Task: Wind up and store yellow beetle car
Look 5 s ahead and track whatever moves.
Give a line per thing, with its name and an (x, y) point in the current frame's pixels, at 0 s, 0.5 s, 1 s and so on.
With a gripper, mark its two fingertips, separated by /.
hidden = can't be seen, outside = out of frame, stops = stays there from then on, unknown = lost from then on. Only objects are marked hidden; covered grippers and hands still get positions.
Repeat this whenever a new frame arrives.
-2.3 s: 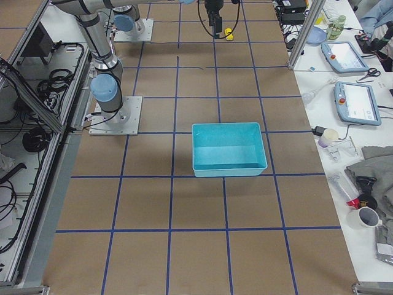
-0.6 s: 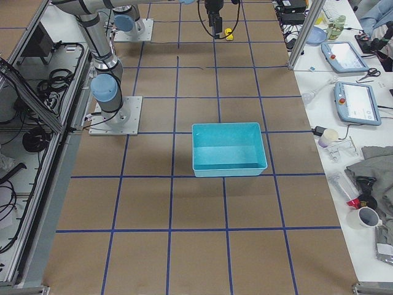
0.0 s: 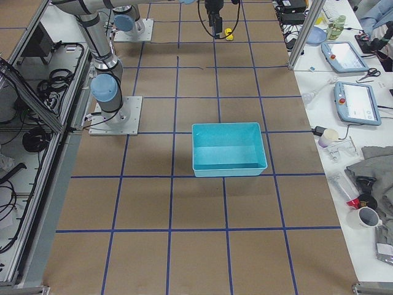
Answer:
robot's left gripper: outside outside outside outside/(211, 0) outside/(217, 4) (210, 7)/(223, 10) (220, 20)/(233, 22) (224, 30)/(236, 31) (223, 31)/(236, 32) stops

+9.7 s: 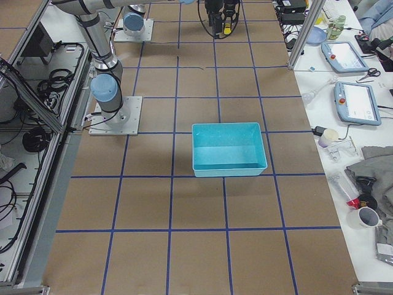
yellow beetle toy car: (227, 29) (227, 27) (226, 26) (226, 25) (226, 28) (226, 45) (226, 67) (225, 99) (225, 120) stops
robot's left gripper: (225, 29)/(230, 30) (224, 28)/(230, 28) (223, 26)/(229, 26) (223, 26)/(229, 26) (223, 25)/(230, 26) (223, 18)/(235, 19) (226, 1)/(236, 6) outside outside/(227, 1) outside/(221, 2) outside
robot's right gripper: (212, 27)/(217, 39) (212, 27)/(217, 39) (212, 27)/(217, 39) (212, 27)/(217, 39) (212, 27)/(217, 39) (212, 27)/(217, 39) (212, 27)/(217, 39) (212, 27)/(217, 39) (212, 27)/(217, 39) (213, 28)/(218, 39) (215, 49)/(224, 60)

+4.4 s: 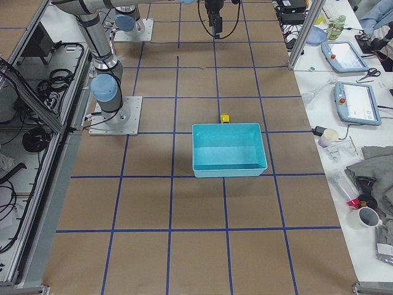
yellow beetle toy car: (225, 120) (225, 120) (225, 120) (225, 120) (225, 120) (225, 120) (226, 120) (227, 119) (233, 120) (239, 120) (234, 137)
robot's left gripper: outside/(223, 2) outside outside outside outside stops
robot's right gripper: (212, 27)/(217, 39) (215, 42)/(223, 54) (216, 81)/(230, 91) (219, 104)/(235, 108) (222, 115)/(238, 115) (220, 119)/(235, 119) (218, 121)/(231, 121) (222, 119)/(230, 118) (228, 104)/(237, 104) (236, 113)/(245, 113) (233, 137)/(242, 137)

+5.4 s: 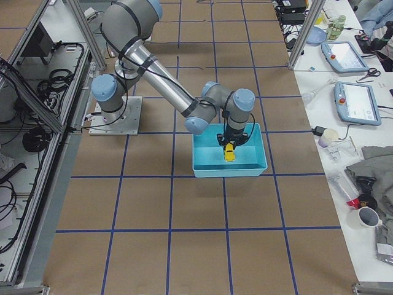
robot's right gripper: (225, 149)/(234, 149) (221, 151)/(230, 150) (219, 144)/(237, 144) (217, 118)/(237, 120) (214, 80)/(234, 85) (211, 57)/(229, 63) (214, 48)/(224, 58) (216, 39)/(220, 51) (215, 36)/(218, 48) stops

